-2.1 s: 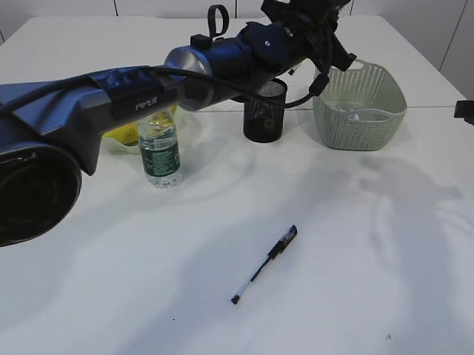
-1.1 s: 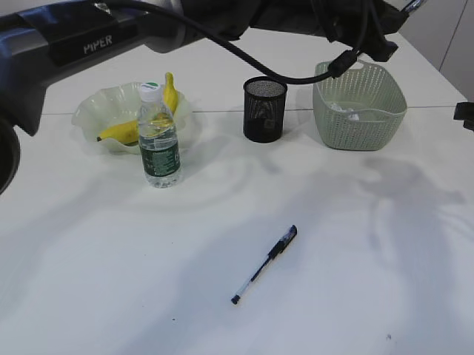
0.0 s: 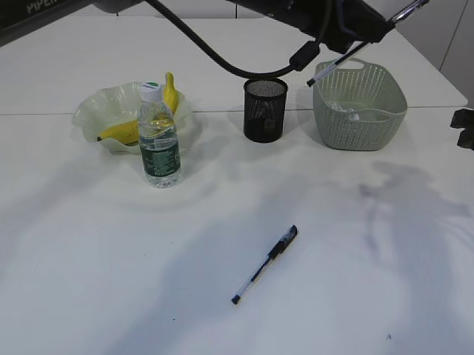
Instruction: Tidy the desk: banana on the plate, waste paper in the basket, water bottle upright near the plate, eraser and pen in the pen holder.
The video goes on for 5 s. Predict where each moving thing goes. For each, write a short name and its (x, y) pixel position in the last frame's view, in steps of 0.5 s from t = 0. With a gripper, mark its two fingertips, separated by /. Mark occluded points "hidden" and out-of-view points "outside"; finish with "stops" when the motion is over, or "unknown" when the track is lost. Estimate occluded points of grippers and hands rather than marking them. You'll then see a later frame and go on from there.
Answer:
black and clear pen: (369, 41) (333, 98) (333, 100) (336, 98) (337, 98) (337, 95) (337, 89) (335, 77) (334, 68) (332, 64) (329, 69)
robot's left gripper: (381, 18)/(383, 20) (344, 82)/(346, 84) (345, 83)/(346, 85) (348, 81)/(349, 83) (349, 81)/(351, 83) (349, 77)/(350, 79) (349, 70)/(350, 72) (347, 57)/(349, 59) (345, 47)/(347, 48) (343, 40)/(345, 42) (340, 49)/(341, 50)
robot's right gripper: (464, 142)/outside (463, 144)/outside (457, 154)/outside (446, 153)/(466, 165) (401, 151)/(427, 167) (395, 132)/(418, 151) (383, 116)/(404, 136) (369, 92)/(387, 113) (363, 77)/(381, 98) (360, 68)/(377, 89) (358, 61)/(374, 82)

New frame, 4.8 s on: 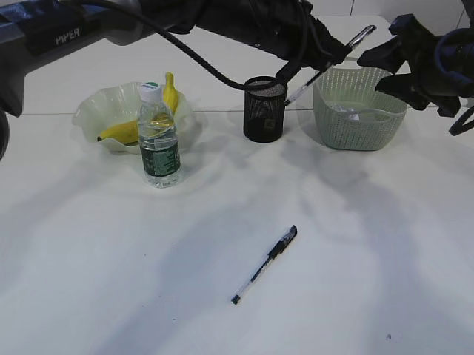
black and clear pen: (330, 65) (328, 74) (328, 75) (329, 76) (331, 76) (334, 77) (340, 81) (344, 84) (344, 81) stops
robot's left gripper: (341, 45)/(343, 46) (339, 54)/(341, 56) (339, 54)/(341, 56) (339, 55)/(341, 56) (342, 56)/(344, 57) (346, 54)/(348, 55) (354, 59)/(355, 60) (357, 62)/(359, 63) (358, 56)/(360, 57) (360, 54)/(362, 55) (360, 53)/(362, 54)
robot's right gripper: (360, 63)/(376, 85) (358, 59)/(374, 81) (359, 47)/(374, 69) (360, 35)/(375, 57) (360, 35)/(376, 57) (363, 36)/(378, 58) (363, 36)/(379, 58) (364, 37)/(380, 58) (366, 40)/(379, 56) stops

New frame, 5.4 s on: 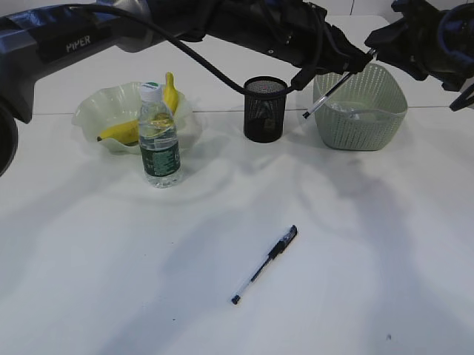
robot's left gripper: (360, 53)/(362, 54) (361, 53)/(362, 54) (361, 53)/(362, 54) (361, 53)/(362, 54) (361, 53)/(362, 54) (362, 52)/(364, 52) (363, 50)/(365, 51) (364, 49)/(365, 50) (363, 49)/(365, 50) (366, 43)/(370, 44) (366, 40)/(373, 43)
robot's right gripper: (368, 42)/(377, 54) (371, 45)/(376, 51) (371, 45)/(376, 51) (372, 46)/(376, 51) (373, 46)/(376, 50) (373, 45)/(376, 49) (373, 44)/(376, 49) (374, 45)/(377, 48) (375, 45)/(377, 48) (377, 47)/(379, 50) (377, 48)/(379, 51)

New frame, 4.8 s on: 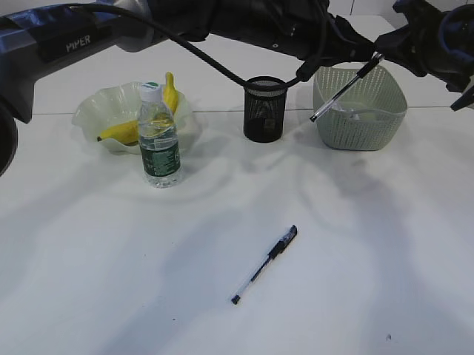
black and clear pen: (353, 81) (354, 68) (355, 54) (339, 38) (303, 30) (293, 34) (293, 45) (278, 61) (265, 72) stops
robot's left gripper: (366, 40)/(371, 43) (364, 29)/(374, 34) (356, 18)/(365, 27) (326, 40)/(330, 52) (260, 6)/(263, 18) outside/(209, 1) outside/(207, 1) outside/(207, 1) outside/(204, 3) outside/(204, 3) outside/(200, 3)
robot's right gripper: (377, 48)/(379, 51) (377, 48)/(380, 50) (377, 15)/(380, 16) outside outside outside (292, 21)/(294, 20) (276, 38)/(279, 37) (264, 37)/(267, 36) stops

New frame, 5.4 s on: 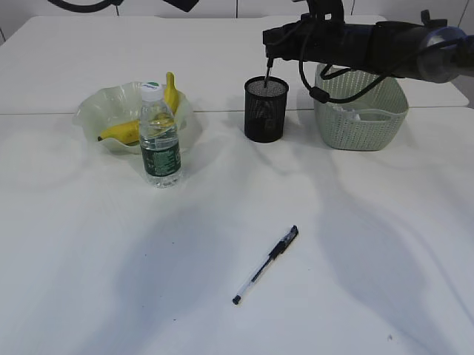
black and clear pen: (268, 72) (269, 72) (270, 73) (268, 82) (263, 100) (260, 103) stops
robot's right gripper: (268, 38)/(271, 37) (270, 38)/(273, 38) (269, 39)/(273, 38) (268, 51)/(272, 49) (266, 51)/(274, 49) (262, 48)/(270, 47) (260, 17)/(268, 15) (262, 29)/(269, 26) (264, 51)/(270, 50) (276, 63)/(283, 64) (302, 68)/(313, 71)

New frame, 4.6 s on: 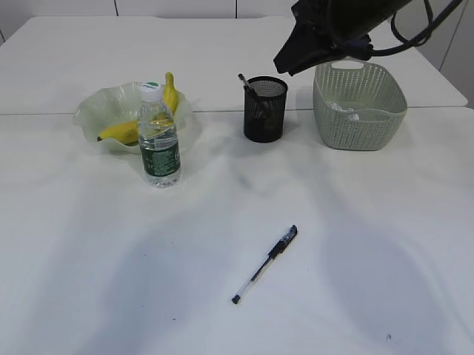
robot's right gripper: (281, 67)/(290, 70) (308, 63)/(319, 67) (303, 62)/(317, 64) (307, 97)/(321, 99) (312, 176)/(327, 178) (289, 180)/(304, 183) (290, 180)/(305, 183) (290, 180)/(305, 183) (290, 177)/(305, 180) (289, 189)/(303, 192) (283, 202)/(299, 208)

